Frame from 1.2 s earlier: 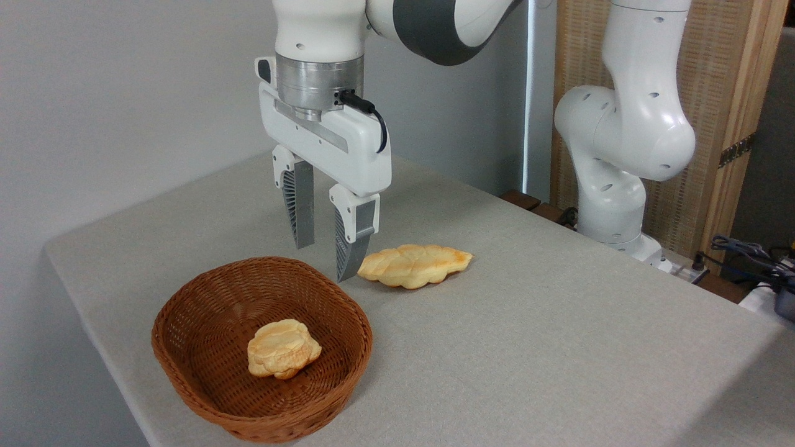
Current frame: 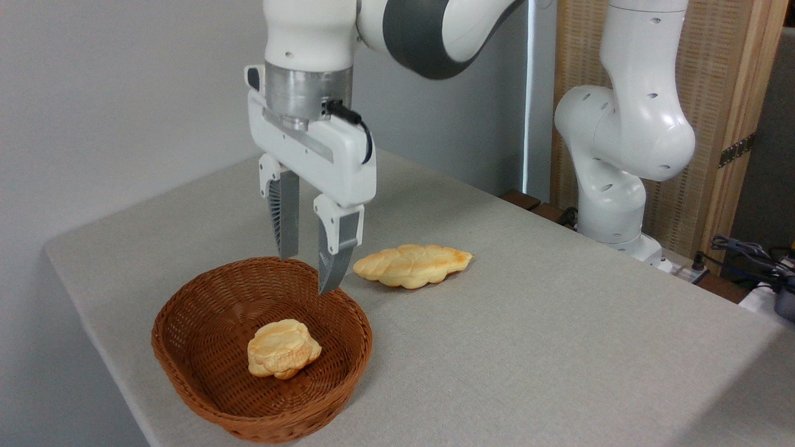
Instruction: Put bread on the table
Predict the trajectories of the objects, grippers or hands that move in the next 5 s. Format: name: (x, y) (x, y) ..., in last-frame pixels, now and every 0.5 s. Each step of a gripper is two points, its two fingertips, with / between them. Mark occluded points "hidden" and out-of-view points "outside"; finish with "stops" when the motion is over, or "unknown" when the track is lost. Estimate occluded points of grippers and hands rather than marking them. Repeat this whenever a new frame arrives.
round bread roll: (283, 349) (283, 349) (282, 349) (280, 348) (277, 347) (316, 317) (383, 267) (418, 266) (422, 273) (430, 293) (430, 297)
robot gripper: (288, 256)/(327, 292) (267, 304)/(301, 341) (271, 332)/(294, 364) (270, 333)/(290, 360) (270, 334)/(286, 357) (307, 305)/(326, 324) (370, 256)/(396, 272) (405, 254)/(433, 272) (397, 249)/(430, 272) (373, 243)/(407, 269) (323, 248)/(358, 278)

